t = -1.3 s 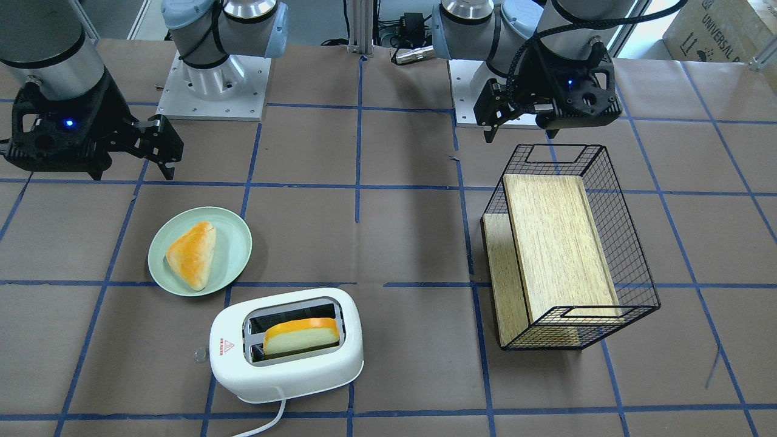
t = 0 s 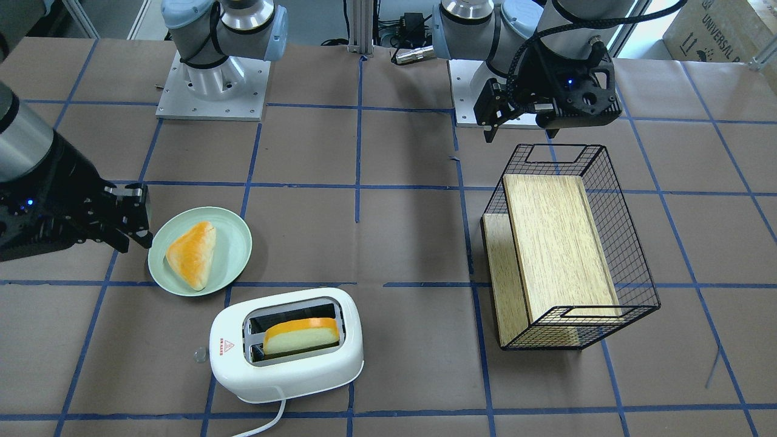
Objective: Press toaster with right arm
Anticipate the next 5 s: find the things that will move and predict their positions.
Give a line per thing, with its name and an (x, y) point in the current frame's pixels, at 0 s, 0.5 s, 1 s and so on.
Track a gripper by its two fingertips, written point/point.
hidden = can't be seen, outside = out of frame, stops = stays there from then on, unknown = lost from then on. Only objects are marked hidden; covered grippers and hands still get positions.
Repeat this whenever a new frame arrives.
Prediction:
robot's right gripper: (154, 243)/(127, 248) (156, 320)/(156, 320) (183, 353)/(182, 353) (195, 356)/(194, 356) (199, 359)/(199, 359) (204, 360)/(204, 361) (207, 363)/(207, 363) (207, 365)/(207, 365) (157, 359)/(130, 365) (155, 298)/(79, 314) (191, 189)/(123, 201)

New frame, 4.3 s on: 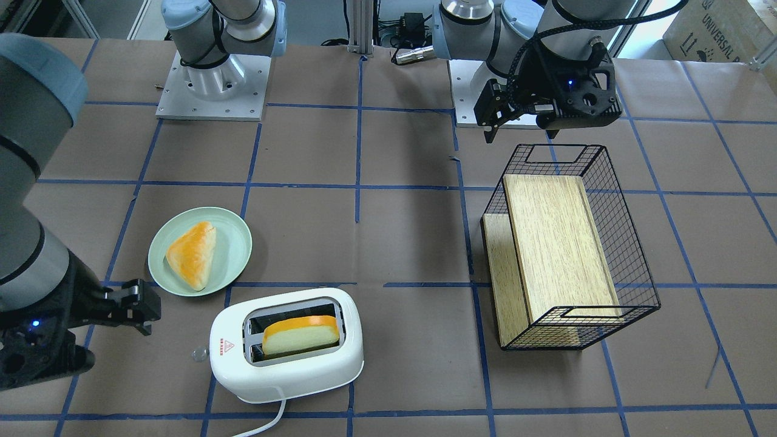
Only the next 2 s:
robot's right gripper: (147, 331)/(82, 345) (183, 219)/(113, 232) (193, 163)/(127, 172) (192, 159)/(125, 166) (193, 162)/(127, 166)

